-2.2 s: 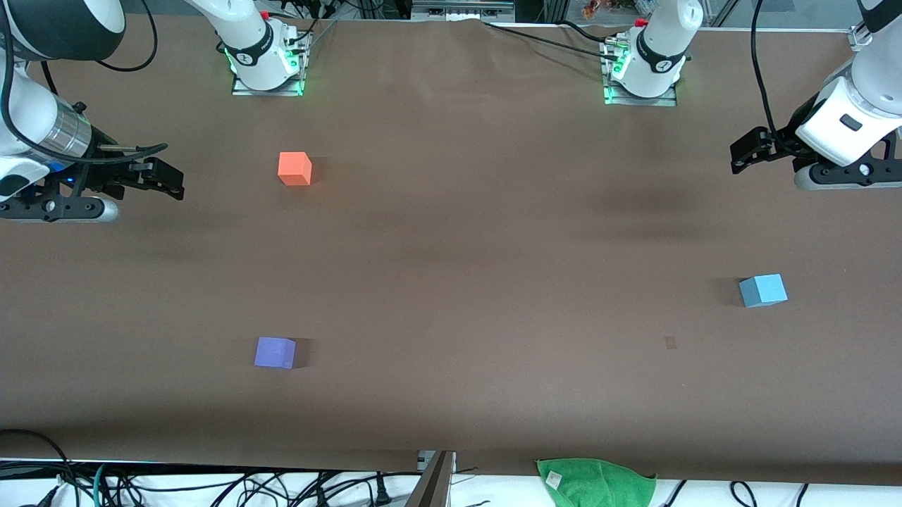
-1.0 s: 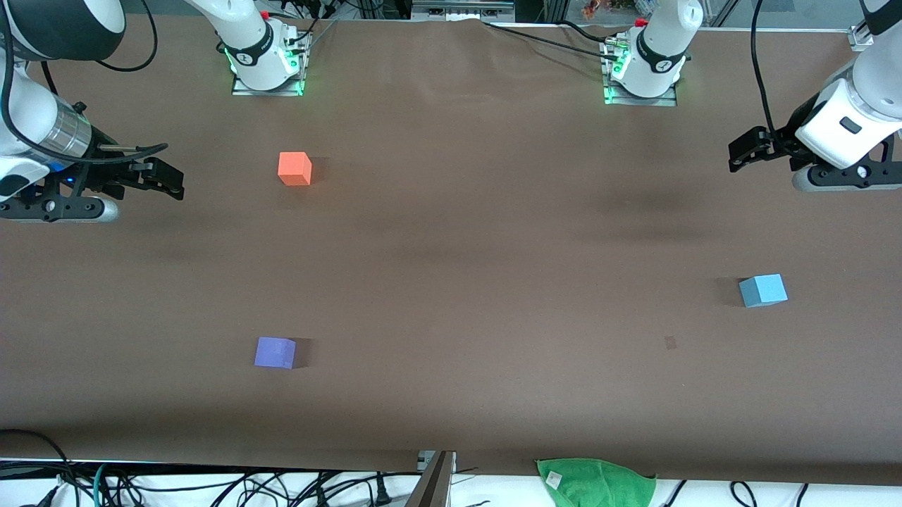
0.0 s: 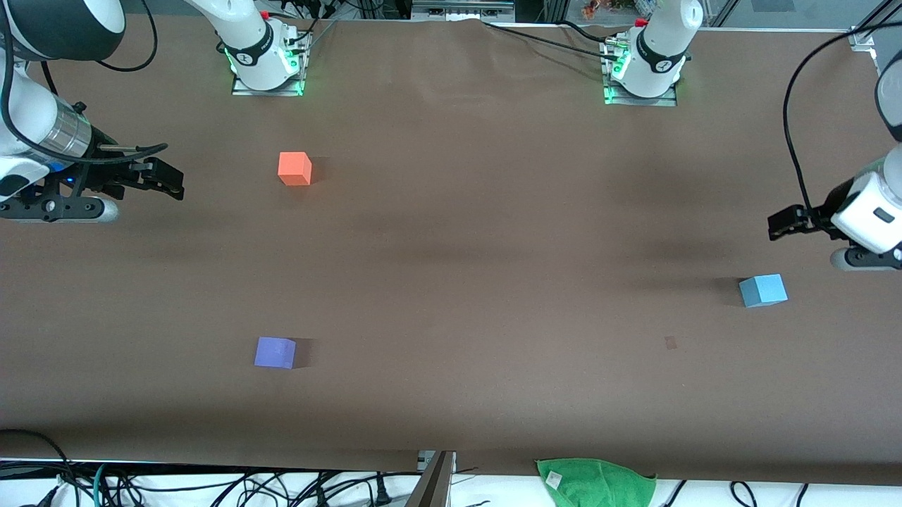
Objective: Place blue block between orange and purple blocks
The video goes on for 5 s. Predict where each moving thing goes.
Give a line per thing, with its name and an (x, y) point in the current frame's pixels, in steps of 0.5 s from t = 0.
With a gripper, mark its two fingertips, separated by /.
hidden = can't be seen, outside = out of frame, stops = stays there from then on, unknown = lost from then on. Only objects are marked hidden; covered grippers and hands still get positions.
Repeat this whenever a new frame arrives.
light blue block: (762, 290) (762, 290) (762, 290) (762, 290) (762, 291) (744, 294) (674, 291) (602, 283) hidden hidden hidden
robot's left gripper: (772, 234)/(828, 233) (774, 278)/(821, 276) (763, 296)/(803, 292) (751, 292)/(789, 288) (748, 289)/(771, 287) (745, 294)/(768, 293) (667, 285)/(692, 291) (543, 256)/(569, 261) (452, 242)/(476, 242) (422, 238)/(444, 236) (419, 246)/(457, 242)

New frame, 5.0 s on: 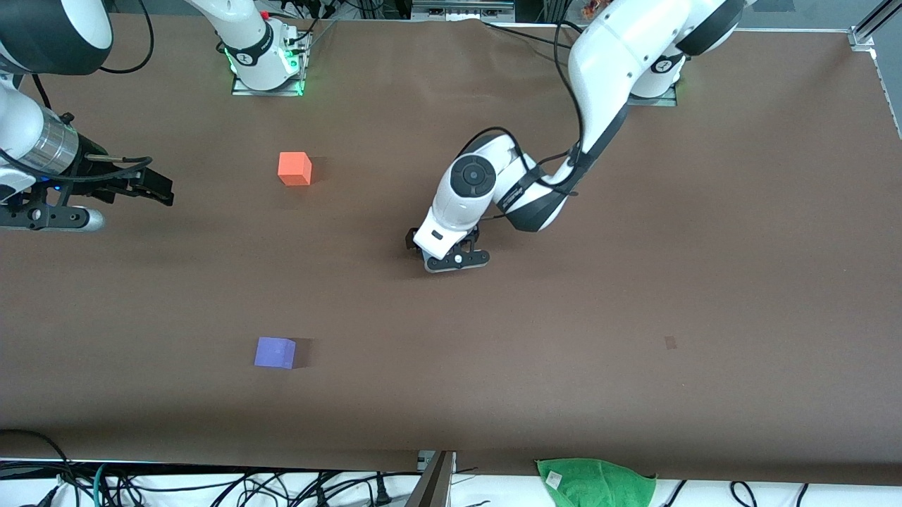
light blue block: hidden (433, 242) (433, 242) (433, 242) (433, 242) (433, 242) (432, 243) (429, 246) (354, 266) (306, 269) (286, 261)
robot's left gripper: (418, 247)/(456, 242) (503, 220)/(550, 216) (665, 221)/(720, 222) (712, 214)/(767, 216) (735, 192)/(789, 196) stops
robot's right gripper: (116, 198)/(169, 200) (118, 201)/(172, 202) (166, 211)/(219, 207) (319, 231)/(364, 226) (412, 237)/(450, 233) (418, 240)/(454, 233) (410, 249)/(445, 240) (413, 249)/(438, 243) (351, 267)/(375, 264) (278, 266)/(301, 266) (272, 263)/(296, 264)

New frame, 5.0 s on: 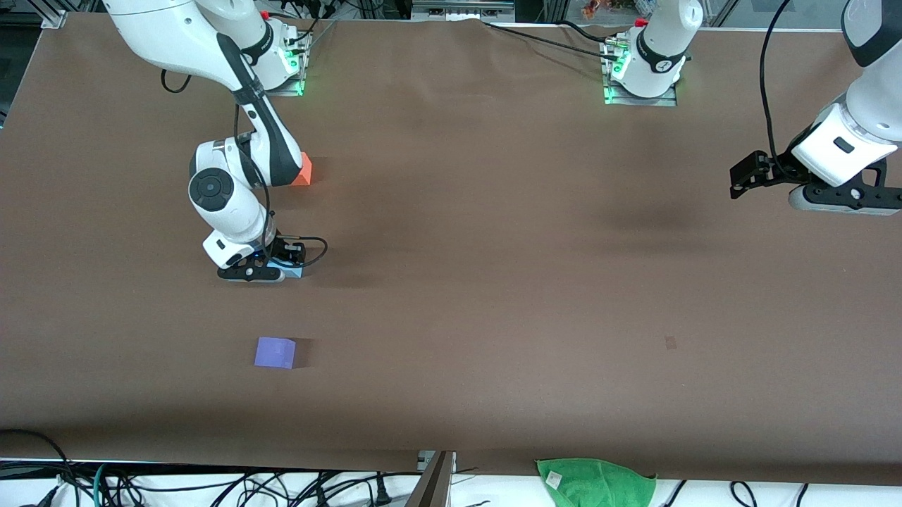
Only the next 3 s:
robot's right gripper: (272, 263)/(296, 264) (263, 262)/(300, 263) (240, 239)/(282, 240) (183, 174)/(234, 173) (100, 154)/(157, 152) (94, 145)/(153, 142) (90, 147)/(149, 143)

